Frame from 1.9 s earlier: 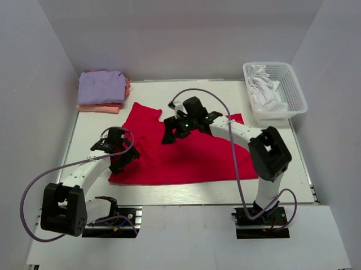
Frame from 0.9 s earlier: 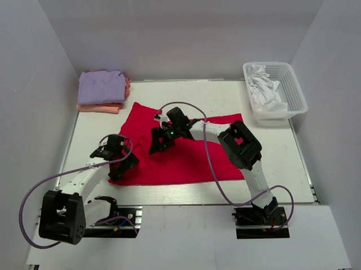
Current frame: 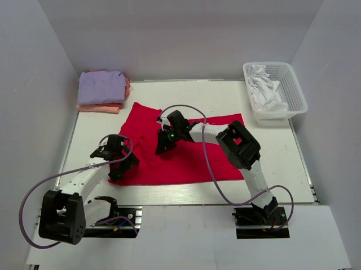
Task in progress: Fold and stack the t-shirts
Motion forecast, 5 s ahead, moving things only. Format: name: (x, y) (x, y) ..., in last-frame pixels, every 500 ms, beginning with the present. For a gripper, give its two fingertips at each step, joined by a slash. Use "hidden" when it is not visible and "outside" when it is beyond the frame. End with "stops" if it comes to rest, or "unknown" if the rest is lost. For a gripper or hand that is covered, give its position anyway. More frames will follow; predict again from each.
robot's left gripper: (122, 177)/(137, 165) (122, 177)/(136, 165) (122, 177)/(136, 164) (122, 177)/(136, 164) (122, 176)/(136, 164) (125, 119)/(141, 109) (126, 110)/(141, 106) (134, 106)/(137, 105) (136, 106)/(136, 106) stops
robot's right gripper: (155, 154)/(156, 154) (157, 152)/(157, 152) (161, 148)/(161, 148) (164, 147)/(165, 147) (166, 136)/(181, 134) (196, 120)/(212, 121) (213, 117)/(230, 119) (219, 118)/(235, 121) (220, 110)/(236, 112) (231, 112)/(245, 116) (236, 115)/(236, 115)

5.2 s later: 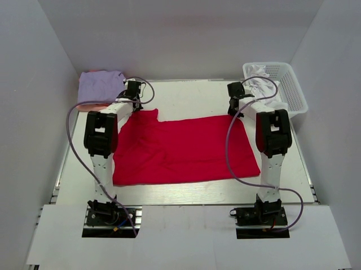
red t-shirt: (183, 149) (183, 151) (184, 155) (184, 158) stops
robot's left gripper: (134, 109)/(134, 109) (128, 110)/(128, 110) (121, 126)/(121, 126) (120, 148)/(120, 148) (112, 176)/(123, 161) (127, 148)/(141, 139) (138, 148)/(145, 144) (143, 150)/(143, 150) (131, 144)/(148, 138) (139, 143)/(155, 140) (145, 154)/(160, 150)
robot's right gripper: (237, 116)/(237, 116) (241, 118)/(241, 118) (244, 122)/(244, 122) (248, 131)/(248, 131) (245, 144)/(259, 151) (221, 136)/(236, 139) (217, 149)/(231, 153) stops

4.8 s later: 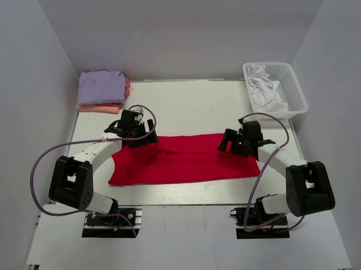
red t-shirt: (184, 159) (186, 160) (186, 160) (186, 160) (186, 160) (186, 160) (186, 160) (186, 160) (186, 160) (187, 157) (189, 145)
robot's left gripper: (143, 145)/(159, 141) (150, 161)/(165, 157) (151, 159)/(166, 156) (138, 155)/(155, 150) (149, 164)/(165, 161) (158, 165)/(171, 163) (150, 163)/(164, 160) (149, 169)/(163, 164) (139, 155)/(155, 146) (137, 162)/(153, 154) (162, 112)/(177, 108)
robot's right gripper: (218, 149)/(233, 152) (218, 149)/(233, 152) (218, 149)/(233, 153) (219, 150)/(234, 153) (219, 150)/(234, 153) (219, 150)/(234, 153) (219, 148)/(234, 152) (220, 147)/(235, 150) (221, 137)/(236, 140) (225, 145)/(241, 150) (201, 170)/(216, 169)

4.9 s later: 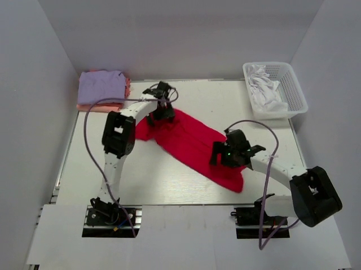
red t-shirt: (191, 145) (183, 142) (182, 141) (182, 141) (182, 141) (182, 141) (182, 141) (182, 141) (182, 136) (182, 124) (182, 119)
robot's left gripper: (155, 125)/(170, 120) (181, 96)/(193, 92) (179, 95)/(192, 90) (159, 67)/(177, 62) (143, 168)/(160, 162) (149, 193)/(164, 188) (158, 197)/(162, 196) (164, 194)/(164, 194) (164, 181)/(164, 181) (168, 142)/(168, 142) (166, 122)/(166, 122)
robot's right gripper: (209, 163)/(225, 164) (176, 199)/(186, 189) (171, 197)/(181, 186) (179, 187)/(192, 178) (196, 189)/(211, 185) (198, 193)/(213, 191) (196, 193)/(207, 191) (202, 193)/(205, 193) (202, 183)/(202, 183) (204, 144)/(204, 144) (207, 125)/(207, 125)

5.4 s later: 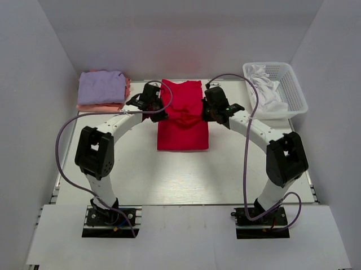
robot's left gripper: (167, 118)/(167, 118) (163, 116)/(170, 113) (152, 111)/(167, 107) (160, 114)/(171, 114) (163, 115)/(170, 114) (168, 115)/(168, 115) (167, 112)/(167, 112) (164, 108)/(164, 108) (161, 114)/(162, 114) (151, 112)/(167, 110) (150, 134)/(165, 132)
robot's right gripper: (204, 116)/(204, 116) (204, 114)/(208, 114) (200, 109)/(212, 108) (205, 118)/(217, 118) (206, 119)/(216, 119) (206, 118)/(210, 118) (204, 115)/(204, 115) (204, 111)/(204, 111) (205, 115)/(205, 115) (200, 109)/(213, 110) (204, 132)/(217, 134)

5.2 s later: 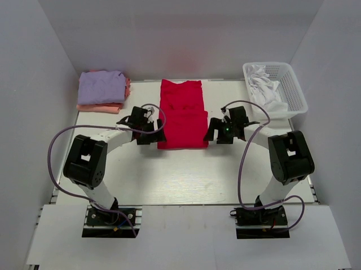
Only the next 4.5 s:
red t-shirt: (183, 116) (183, 116) (183, 116) (183, 117) (184, 117) (181, 126) (177, 136) (176, 133) stops
robot's left gripper: (151, 143)/(166, 140) (161, 143)/(167, 142) (161, 144)/(169, 143) (153, 148)/(165, 146) (162, 148)/(162, 148) (161, 150)/(161, 150) (160, 156)/(160, 156) (151, 137)/(151, 137) (145, 127)/(145, 127) (146, 120)/(146, 120)
robot's right gripper: (204, 139)/(216, 142) (198, 138)/(209, 141) (199, 140)/(208, 142) (201, 144)/(208, 146) (205, 148)/(206, 148) (210, 151)/(210, 151) (213, 152)/(213, 152) (204, 125)/(204, 125) (197, 116)/(197, 116) (195, 110)/(195, 110)

